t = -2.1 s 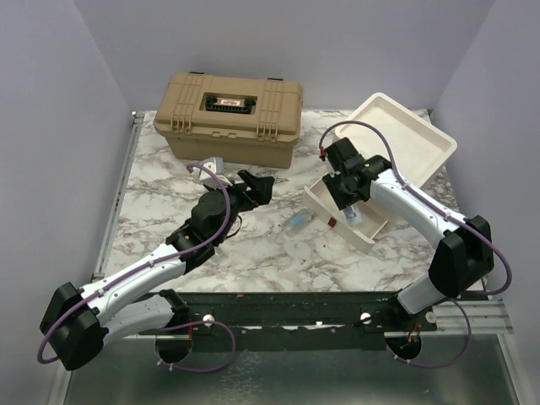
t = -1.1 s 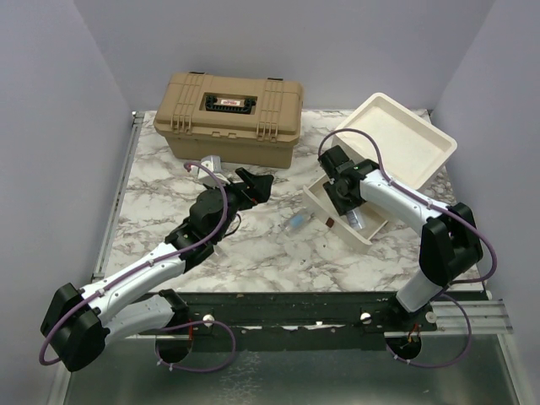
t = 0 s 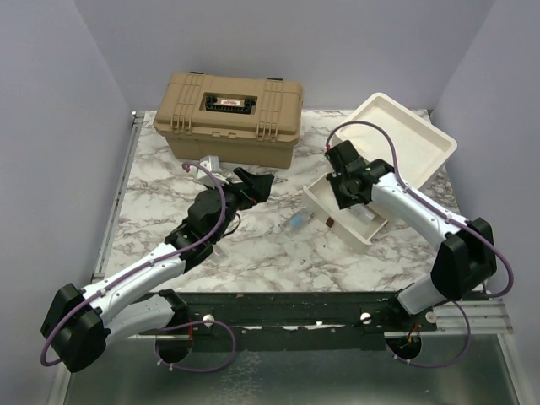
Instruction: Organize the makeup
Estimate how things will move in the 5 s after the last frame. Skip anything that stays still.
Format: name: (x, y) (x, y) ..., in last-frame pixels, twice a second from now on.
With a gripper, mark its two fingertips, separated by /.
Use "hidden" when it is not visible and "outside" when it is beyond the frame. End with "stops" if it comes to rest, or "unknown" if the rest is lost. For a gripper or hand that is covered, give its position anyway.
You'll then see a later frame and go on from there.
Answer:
robot's left gripper: (250, 182)/(272, 175) (253, 192)/(276, 187) (266, 211)/(288, 212) (279, 225)/(301, 231) (275, 219)/(298, 228) (279, 219)/(296, 227) (282, 223)/(293, 229) (283, 223)/(297, 231) (288, 223)/(297, 229) (283, 224)/(293, 229) (277, 211)/(288, 216)
robot's right gripper: (342, 204)/(347, 202) (328, 190)/(333, 189) (314, 185)/(333, 176) (332, 168)/(357, 168) (336, 169)/(361, 170) (335, 170)/(360, 172) (335, 171)/(360, 173) (336, 172)/(361, 173) (336, 171)/(362, 173) (336, 171)/(362, 174) (331, 173)/(358, 175)

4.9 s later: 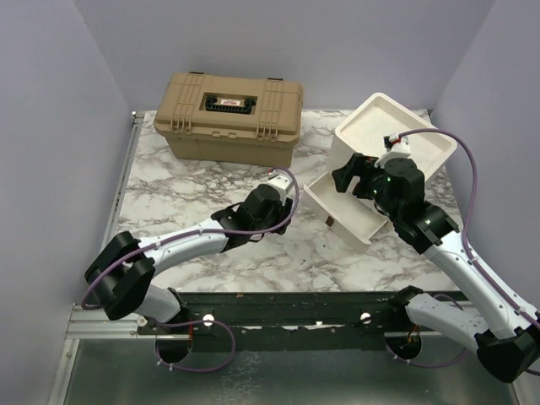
clear bottle with blue label: hidden (289, 191) (299, 181) (306, 177) (308, 176) (309, 176) (310, 176) (310, 177) (314, 181) (315, 193) (335, 203)
robot's left gripper: (279, 215)/(289, 220) (280, 201)/(291, 204) (294, 191)/(303, 194) (301, 190)/(308, 193) (303, 188)/(310, 192) (305, 188)/(311, 192) (305, 189)/(312, 193) (303, 190)/(313, 195) (294, 191)/(312, 197) (278, 188)/(299, 190) (276, 188)/(297, 189)
robot's right gripper: (335, 171)/(361, 174) (312, 181)/(334, 179) (307, 180)/(324, 176) (307, 178)/(317, 175) (303, 180)/(314, 175) (302, 179)/(311, 175) (304, 178)/(310, 176) (305, 179)/(312, 178) (309, 179)/(318, 179) (310, 189)/(320, 189) (328, 197)/(340, 194)

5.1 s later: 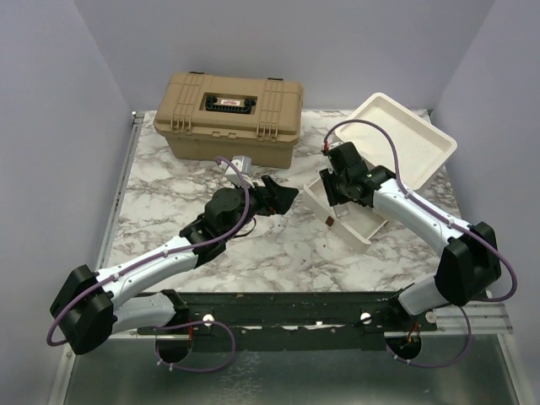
clear bottle with blue label: (339, 205) (347, 208) (348, 210) hidden hidden (353, 203) stops
robot's left gripper: (276, 189)/(297, 189) (281, 194)/(302, 195) (280, 193)/(301, 195) (280, 192)/(300, 194) (271, 195)/(293, 192) (225, 211)/(245, 195) (200, 229)/(225, 210) (192, 245)/(213, 228) (198, 247)/(215, 233) (202, 247)/(216, 237) (208, 245)/(216, 238)
robot's right gripper: (331, 198)/(343, 194) (338, 201)/(349, 195) (342, 206)/(352, 199) (340, 208)/(353, 200) (333, 196)/(347, 189) (311, 186)/(326, 181) (304, 186)/(319, 182) (303, 187)/(318, 184) (303, 187)/(317, 184) (303, 190)/(318, 186) (304, 192)/(319, 189)

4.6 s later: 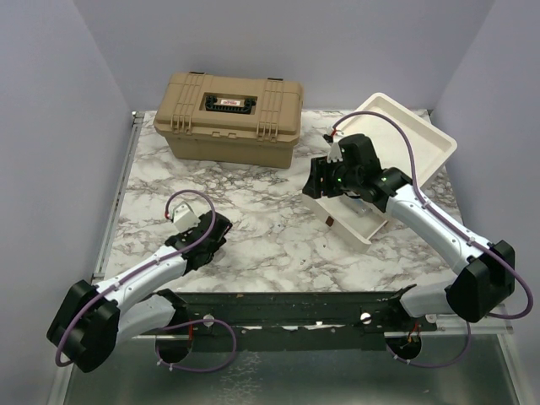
slim clear tube: hidden hidden hidden hidden (292, 202) (290, 198) (288, 194) (289, 194) (292, 193) (305, 193) (321, 195)
robot's left gripper: (203, 247)/(216, 237) (209, 244)/(217, 238) (240, 217)/(247, 213) (275, 198)/(280, 198) (294, 199)/(299, 201) (286, 194)/(291, 196) (287, 195)/(292, 197) (288, 194)/(292, 196) (288, 194)/(295, 197) (288, 197)/(297, 199) (281, 194)/(292, 196)
robot's right gripper: (303, 190)/(318, 187) (304, 193)/(319, 189) (303, 185)/(318, 183) (292, 179)/(306, 175) (286, 181)/(296, 175) (283, 185)/(290, 181) (281, 188)/(286, 185) (282, 187)/(286, 184) (284, 183)/(289, 181) (296, 179)/(304, 178) (320, 178)/(332, 176)

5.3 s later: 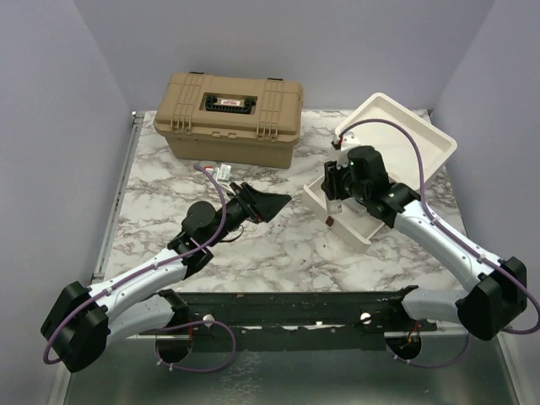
slim clear tube: (333, 197) (337, 203) (343, 210) stops
robot's left gripper: (278, 194)/(290, 195) (277, 195)/(289, 195) (274, 195)/(288, 195) (271, 200)/(284, 197) (273, 203)/(286, 199) (275, 207)/(289, 203) (281, 211)/(296, 206) (297, 220)/(313, 217) (314, 227)/(332, 226) (316, 230)/(332, 231) (321, 228)/(336, 230)
robot's right gripper: (325, 184)/(337, 180) (326, 191)/(336, 184) (331, 200)/(341, 193) (332, 205)/(342, 197) (332, 207)/(343, 197) (327, 204)/(340, 194) (325, 173)/(341, 163) (337, 155)/(367, 149) (355, 152)/(386, 151) (357, 158)/(385, 159) (353, 160)/(379, 160)

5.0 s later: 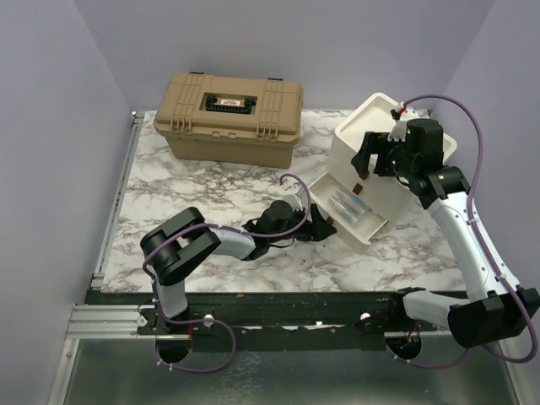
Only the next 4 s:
white drawer with brown tab: (346, 212) (347, 211) (350, 210) (352, 209) (354, 208) (363, 202) stops
robot's left gripper: (321, 228)/(336, 230) (324, 227)/(336, 229) (331, 221)/(334, 222) (334, 221)/(334, 222) (337, 219)/(337, 219) (347, 205)/(347, 206) (337, 208)/(344, 209) (320, 194)/(332, 197) (250, 176)/(277, 172)
robot's right gripper: (353, 160)/(380, 160) (345, 162)/(368, 157) (346, 163)/(367, 158) (351, 160)/(368, 158) (352, 158)/(368, 157) (348, 160)/(363, 159) (344, 159)/(366, 159) (346, 158)/(369, 157) (365, 148)/(394, 152)

